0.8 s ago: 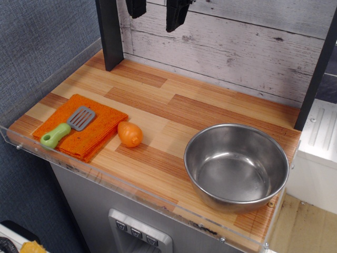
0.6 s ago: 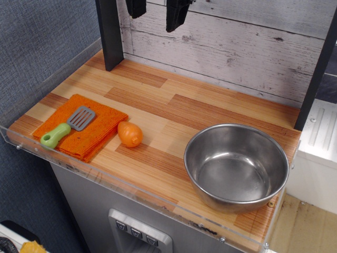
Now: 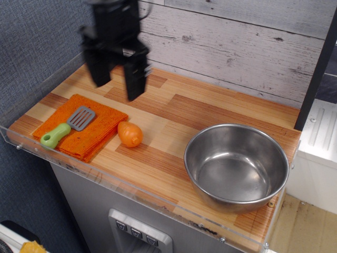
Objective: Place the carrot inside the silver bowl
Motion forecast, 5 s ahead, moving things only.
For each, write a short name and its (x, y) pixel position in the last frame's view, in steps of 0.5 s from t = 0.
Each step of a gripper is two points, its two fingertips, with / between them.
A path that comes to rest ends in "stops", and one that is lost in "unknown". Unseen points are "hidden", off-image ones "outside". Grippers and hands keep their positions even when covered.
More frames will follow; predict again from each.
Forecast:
orange toy carrot: (130, 134) (129, 134) (129, 134) (129, 134) (128, 134) (129, 135) (129, 138) (147, 134) (181, 140) (205, 165) (217, 176)
black robot gripper: (102, 84)/(134, 99) (79, 110)/(111, 126) (90, 118)/(122, 133) (101, 126)/(134, 140) (113, 134)/(145, 147) (117, 138)/(145, 149) (117, 142)/(141, 153) (135, 139)/(161, 150) (167, 147)/(196, 160) (186, 163)/(221, 180) (181, 151)/(218, 168)

